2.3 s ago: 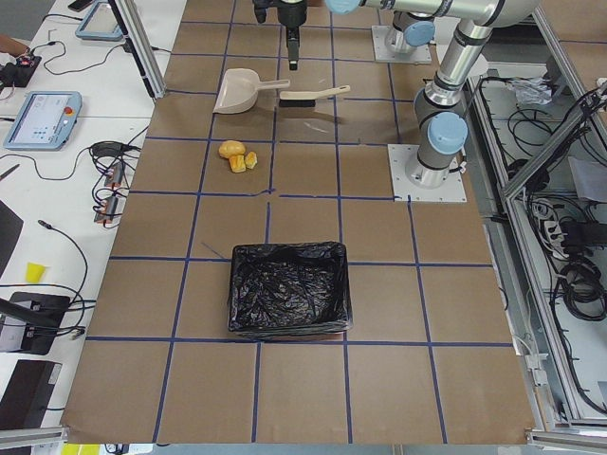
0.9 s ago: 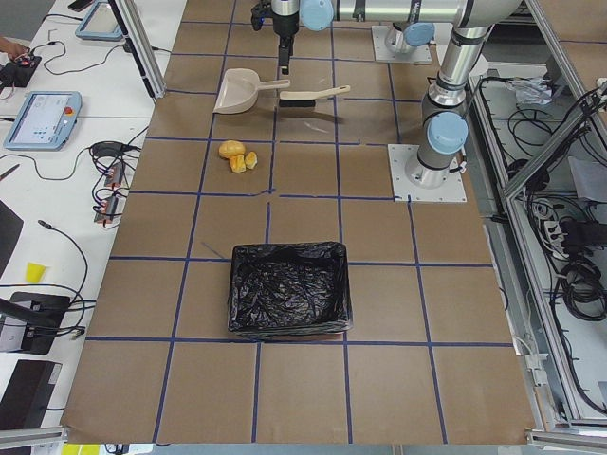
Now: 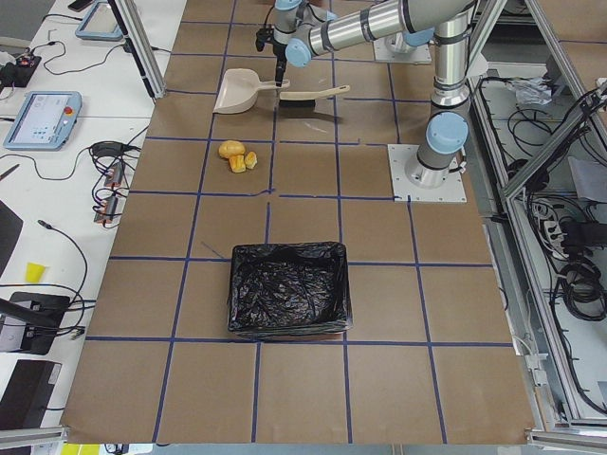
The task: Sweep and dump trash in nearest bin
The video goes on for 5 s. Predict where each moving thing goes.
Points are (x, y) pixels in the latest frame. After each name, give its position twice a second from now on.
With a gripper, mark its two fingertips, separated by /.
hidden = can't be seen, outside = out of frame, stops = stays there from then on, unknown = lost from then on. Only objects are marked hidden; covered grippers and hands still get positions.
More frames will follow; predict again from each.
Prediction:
beige dustpan: (243, 90) (243, 90) (243, 90) (243, 90) (243, 90) (242, 90) (239, 86) (236, 83) (232, 81) (223, 86) (218, 98)
robot's left gripper: (279, 86)/(282, 70) (279, 90)/(282, 75) (276, 91)/(279, 77) (277, 93)/(280, 81) (278, 94)/(280, 86) (278, 92)/(279, 85) (277, 91)/(278, 85) (276, 89)/(277, 84) (269, 84)/(270, 78) (257, 89)/(258, 83) (257, 105)/(260, 99)
robot's right gripper: outside outside outside outside outside outside outside outside outside outside (293, 10)/outside

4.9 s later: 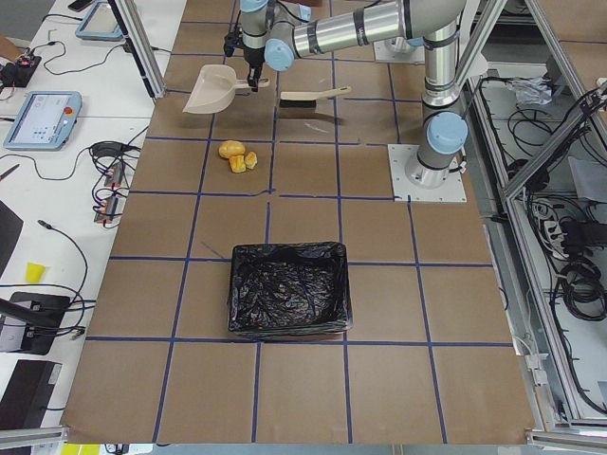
beige dustpan: (215, 89) (225, 125) (235, 158) (239, 170) (244, 181) (248, 186) stops
hand brush with black bristles: (308, 97) hidden hidden hidden (308, 97) (308, 98) (304, 95) (300, 92) (296, 89) (288, 81) (274, 84)
robot's left gripper: (256, 99)/(259, 93) (261, 133)/(266, 126) (263, 173)/(271, 168) (258, 200)/(268, 197) (252, 212)/(262, 209) stops
robot's right gripper: (292, 4)/outside (307, 42)/(303, 28) (329, 79)/(324, 64) (334, 93)/(328, 78) (339, 97)/(335, 82) (342, 100)/(340, 86) (343, 101)/(341, 88) (340, 98)/(340, 93) (332, 93)/(332, 89) (323, 85)/(324, 80) (304, 89)/(306, 84)

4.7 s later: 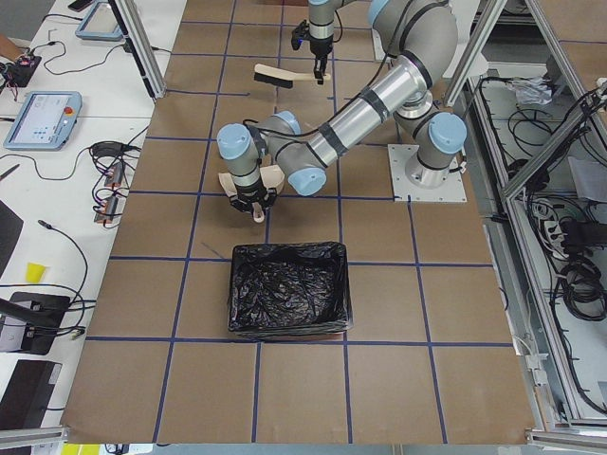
beige dustpan: (251, 185) (251, 185) (251, 185) (251, 185) (251, 185) (251, 184) (251, 183) (251, 179) (250, 175) (249, 170) (247, 164)
hand brush with black bristles: (284, 77) (266, 90) (249, 102) hidden hidden hidden hidden hidden hidden (292, 75) (302, 81)
robot's left gripper: (255, 215)/(264, 213) (255, 215)/(264, 213) (255, 215)/(264, 213) (255, 215)/(264, 213) (255, 214)/(264, 212) (255, 214)/(264, 212) (255, 214)/(264, 212) (259, 214)/(268, 212) (258, 210)/(268, 207) (259, 205)/(268, 202) (265, 202)/(274, 198)
robot's right gripper: (312, 84)/(314, 79) (298, 99)/(301, 95) (283, 112)/(286, 107) (281, 123)/(282, 117) (286, 134)/(285, 128) (297, 144)/(295, 138) (301, 146)/(298, 141) (320, 129)/(316, 124) (314, 82)/(311, 77) (331, 62)/(329, 57) (339, 77)/(338, 72)

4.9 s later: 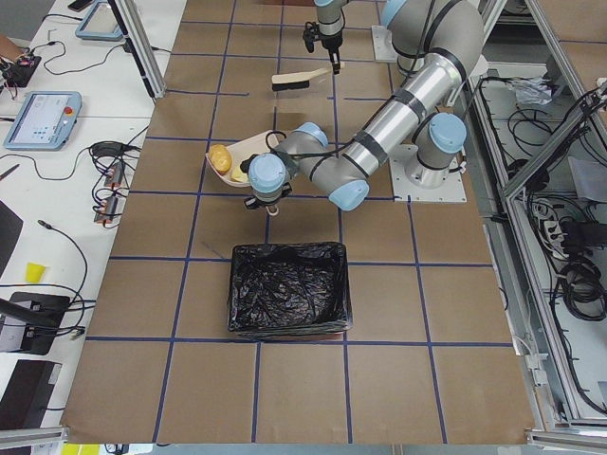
beige dustpan: (247, 164) (247, 162) (272, 204) (300, 249) (322, 286) (321, 291) (318, 294) (312, 295) (297, 282) (261, 227) (233, 178)
hand brush with black bristles: (300, 79) (308, 88) (309, 91) stops
orange-brown bread roll: (220, 158) (221, 164) (247, 208) (275, 257) (298, 297) (295, 300) (277, 284) (263, 272) stops
yellow food chunk: (241, 174) (245, 176) (274, 218) (304, 263) (328, 300) (324, 301) (305, 290) (290, 281) hidden hidden (295, 294)
yellow food chunk: hidden (258, 162) (284, 202) (312, 246) (335, 281) (332, 284) (315, 275) (303, 267) stops
robot's left gripper: (264, 203)/(273, 200) (273, 205)/(282, 199) (308, 245)/(316, 238) (354, 290)/(362, 281) (380, 319)/(387, 309) (378, 321)/(385, 311) (368, 318)/(376, 308) (357, 312)/(366, 303) (340, 294)/(350, 286) (309, 246)/(319, 241) (258, 187)/(270, 184)
robot's right gripper: (336, 74)/(335, 69) (343, 85)/(342, 80) (344, 92)/(344, 87) (343, 93)/(342, 83) (326, 79)/(325, 65) (301, 37)/(299, 24) (295, 9)/outside outside outside stops

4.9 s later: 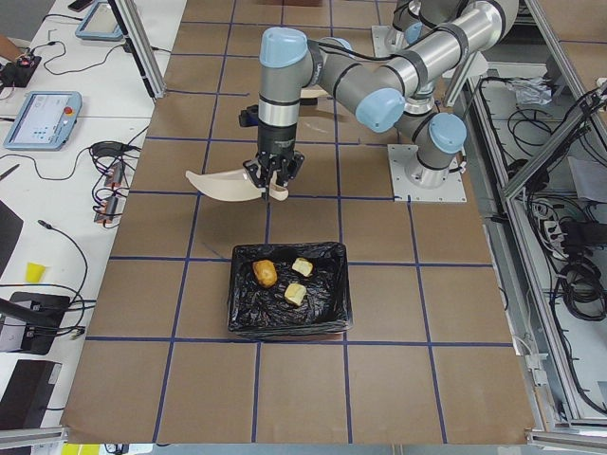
beige dustpan: (234, 185) (230, 154) (226, 124) (228, 109) (231, 98) (234, 87) (237, 87) (240, 88) stops
robot's left gripper: (267, 201)/(278, 198) (249, 157)/(259, 154) (254, 132)/(262, 128) (258, 111)/(264, 107) (265, 98)/(268, 92) (270, 88)/(272, 82) (275, 88)/(277, 82) (275, 87)/(277, 79) (271, 83)/(273, 66) (284, 77)/(284, 58) (289, 70)/(292, 51)

